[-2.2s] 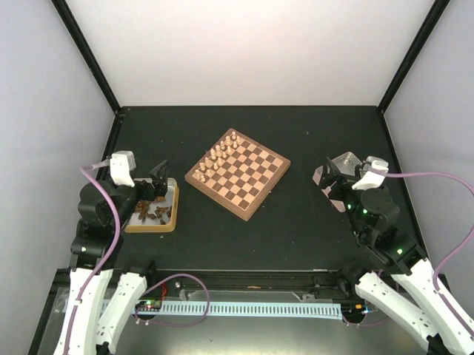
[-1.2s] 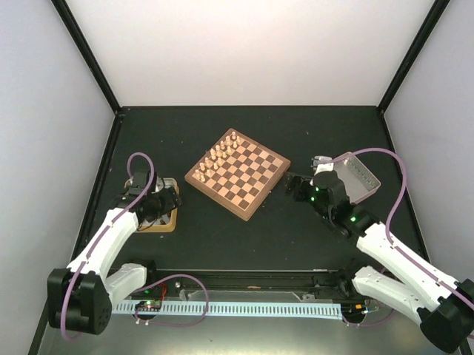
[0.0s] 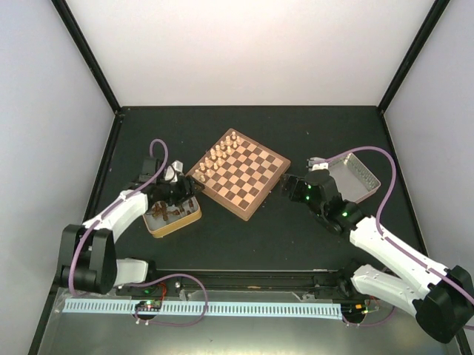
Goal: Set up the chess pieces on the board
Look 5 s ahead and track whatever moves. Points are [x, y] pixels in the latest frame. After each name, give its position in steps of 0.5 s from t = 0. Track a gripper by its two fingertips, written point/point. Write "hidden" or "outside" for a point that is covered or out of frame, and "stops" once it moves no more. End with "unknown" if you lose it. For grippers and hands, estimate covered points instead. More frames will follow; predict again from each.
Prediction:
dark chess piece: [181, 208] [181, 208] [181, 208] [181, 208] hidden [238, 181] [246, 183] [253, 184] [260, 184] [262, 182] [264, 179]
left gripper: [196, 180]/[203, 189] [179, 191]/[182, 199] [181, 199]/[178, 206] [180, 198]/[178, 203] [195, 187]/[193, 191] [238, 176]/[237, 181] [247, 178]/[245, 182] [256, 179]/[252, 183] [263, 180]/[259, 184] [265, 179]/[261, 183] [267, 177]/[262, 182]
right gripper: [283, 175]/[282, 193] [283, 175]/[282, 193] [284, 175]/[283, 192] [287, 174]/[286, 192] [294, 174]/[291, 192] [301, 175]/[297, 192] stops

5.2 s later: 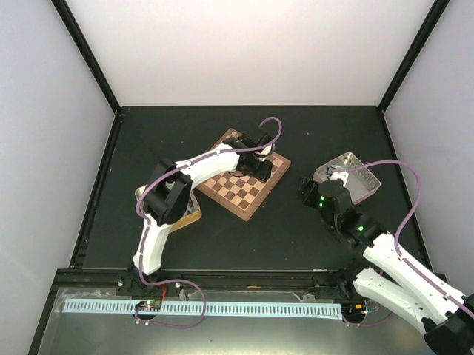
dark chess piece: hidden [159, 206] hidden hidden [161, 206] [161, 206] hidden hidden hidden hidden [254, 192]
left gripper: [267, 177]/[263, 181] [253, 162]/[248, 173] [200, 183]/[196, 194] [181, 192]/[176, 202] [172, 197]/[165, 206] [165, 202]/[161, 207] [163, 188]/[160, 193] [175, 180]/[173, 185] [207, 184]/[204, 188] [239, 188]/[235, 191] [257, 190]/[253, 194]
right gripper: [301, 177]/[298, 195] [300, 178]/[296, 196] [282, 175]/[281, 192] [277, 175]/[276, 191] [276, 175]/[274, 190] [275, 175]/[274, 190] [281, 176]/[279, 193] [286, 177]/[283, 196] [288, 178]/[285, 196] stops

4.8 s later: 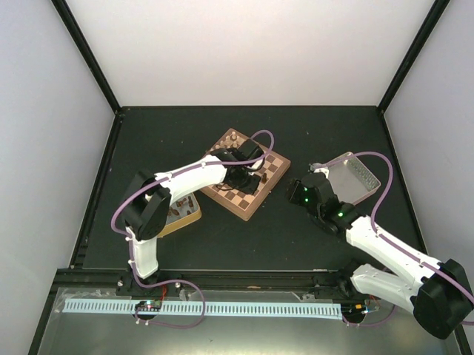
dark chess pawn: [179, 203] [179, 203] [179, 203] [179, 203] [179, 203] [179, 203] [179, 203] [178, 200] [180, 191] [202, 179] [220, 176]
left gripper: [256, 190]/[252, 193] [258, 191]/[254, 195] [260, 188]/[254, 193] [263, 179]/[255, 188] [207, 182]/[202, 191] [183, 193]/[178, 201] [182, 198]/[178, 203] [180, 197]/[178, 201] [181, 188]/[179, 192] [200, 176]/[200, 180] [219, 173]/[218, 177]
right gripper: [291, 180]/[287, 197] [291, 180]/[287, 197] [292, 180]/[288, 197] [293, 180]/[289, 197] [290, 181]/[286, 198] [288, 182]/[285, 199] [287, 182]/[285, 199] [287, 182]/[285, 199] [275, 180]/[276, 197] [236, 175]/[246, 188] [226, 174]/[232, 182]

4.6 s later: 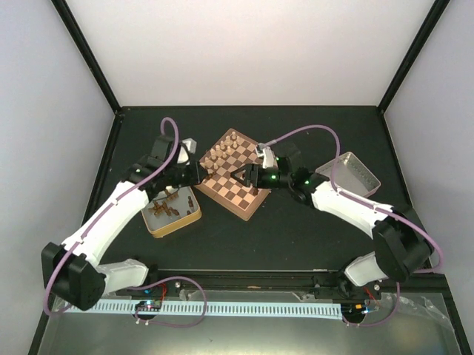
dark chess pawn: [210, 175] [223, 177] [224, 177] [224, 177] hidden hidden hidden hidden hidden hidden [236, 200]
left gripper: [208, 172]/[207, 177] [221, 174]/[221, 177] [223, 174]/[221, 178] [223, 173]/[221, 179] [213, 173]/[211, 179] [204, 173]/[203, 179] [202, 172]/[201, 178] [200, 171]/[199, 177] [200, 171]/[198, 177] [200, 171]/[198, 177] [208, 172]/[205, 177]
right gripper: [230, 174]/[240, 184] [224, 175]/[230, 181] [226, 175]/[227, 179] [225, 175]/[226, 178] [234, 182]/[235, 186] [242, 190]/[243, 194] [240, 196]/[242, 201] [238, 203]/[241, 208] [233, 200]/[237, 204] [230, 197]/[235, 204] [228, 186]/[233, 200]

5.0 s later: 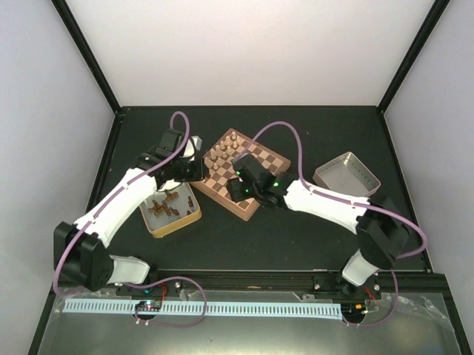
dark chess pawn: [207, 176] [238, 190] [240, 191] stops
left gripper: [208, 172]/[206, 177] [240, 187]/[236, 191] [242, 189]/[238, 192] [244, 190]/[240, 193] [236, 188]/[231, 193] [217, 183]/[212, 190] [201, 183]/[196, 190] [190, 189]/[182, 196] [183, 194]/[173, 200] stops
right gripper: [227, 185]/[233, 200] [267, 188]/[266, 203] [269, 188]/[268, 204] [271, 188]/[269, 204] [271, 188]/[270, 204] [271, 188]/[270, 204] [271, 188]/[269, 204] stops

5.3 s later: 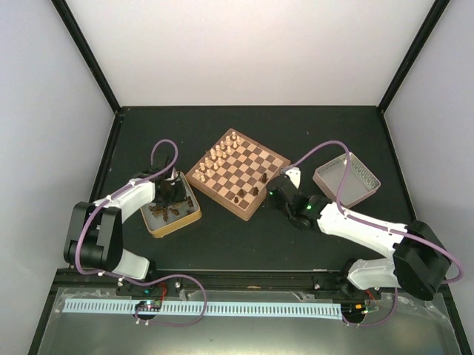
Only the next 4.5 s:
dark chess piece: hidden hidden hidden hidden hidden hidden [215, 175] [231, 176] [233, 176] [235, 175]
left gripper: [184, 196]/[176, 201] [184, 197]/[178, 202] [184, 197]/[178, 201] [184, 197]/[180, 201] [184, 196]/[181, 200] [186, 187]/[184, 191] [217, 176]/[216, 180] [232, 177]/[231, 180] stops
right gripper: [267, 189]/[265, 204] [266, 189]/[264, 204] [265, 189]/[264, 204] [265, 189]/[264, 204] [262, 188]/[261, 204] [234, 182]/[241, 197] [224, 168]/[236, 180] [229, 173]/[236, 180] [230, 173]/[233, 177] [232, 171]/[234, 175]

